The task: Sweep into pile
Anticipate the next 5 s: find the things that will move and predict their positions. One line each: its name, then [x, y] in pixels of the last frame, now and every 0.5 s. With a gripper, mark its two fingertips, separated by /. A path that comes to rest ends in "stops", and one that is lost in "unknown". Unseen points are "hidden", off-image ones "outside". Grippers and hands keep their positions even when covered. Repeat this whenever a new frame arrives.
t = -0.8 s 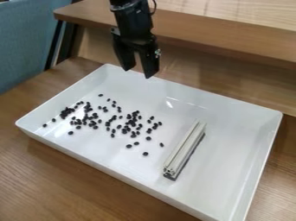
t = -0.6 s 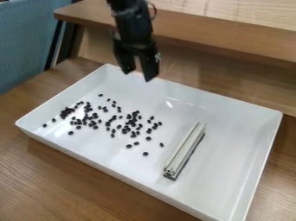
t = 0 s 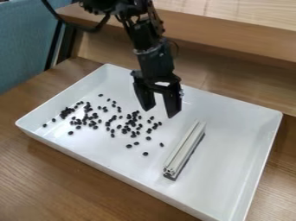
silver aluminum bar: [185, 149] [185, 149] [185, 149] [185, 149] [176, 151] [164, 154] [152, 156] [152, 148] [151, 139] [135, 129] [113, 123]
black beans: [108, 120] [108, 120] [108, 120] [108, 120] [108, 120] [108, 120] [108, 120] [107, 120] [107, 119] [102, 116] [94, 114]
black robot gripper: [149, 109]/[173, 116] [162, 125]/[190, 133] [169, 136]/[198, 146] [175, 145]/[205, 157] [168, 147]/[193, 161] [159, 148]/[177, 163] [149, 149]/[161, 165] [147, 142]/[159, 157] [146, 133]/[159, 147] [130, 124]/[143, 136] [108, 119]/[122, 130]

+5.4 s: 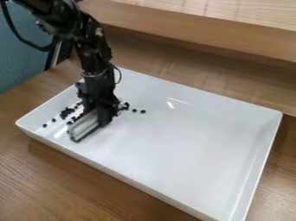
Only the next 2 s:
silver aluminum bar: [96, 119] [94, 116] [92, 113] stops
black beans: [87, 113] [85, 112] [82, 112] stops
black robot gripper: [90, 115]/[105, 125] [86, 112]/[104, 123] [82, 110]/[103, 121] [79, 104]/[103, 112] [85, 90]/[108, 96]

